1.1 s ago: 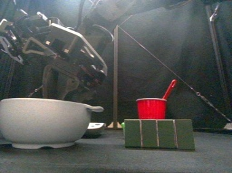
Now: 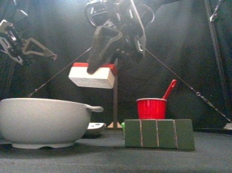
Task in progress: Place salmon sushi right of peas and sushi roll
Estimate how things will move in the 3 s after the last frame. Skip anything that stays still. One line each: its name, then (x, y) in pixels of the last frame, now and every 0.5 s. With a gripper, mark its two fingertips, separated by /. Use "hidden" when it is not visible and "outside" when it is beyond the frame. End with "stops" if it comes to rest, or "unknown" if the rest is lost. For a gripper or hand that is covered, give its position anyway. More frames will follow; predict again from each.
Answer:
salmon sushi block: (93, 75) (132, 88) (183, 91) (205, 108) (214, 121) (213, 132) (213, 134)
robot's right gripper: (91, 63)/(103, 77) (125, 74)/(139, 87) (169, 80)/(189, 89) (194, 99)/(220, 104) (202, 111)/(229, 115) (194, 116)/(225, 122) (190, 116)/(223, 121)

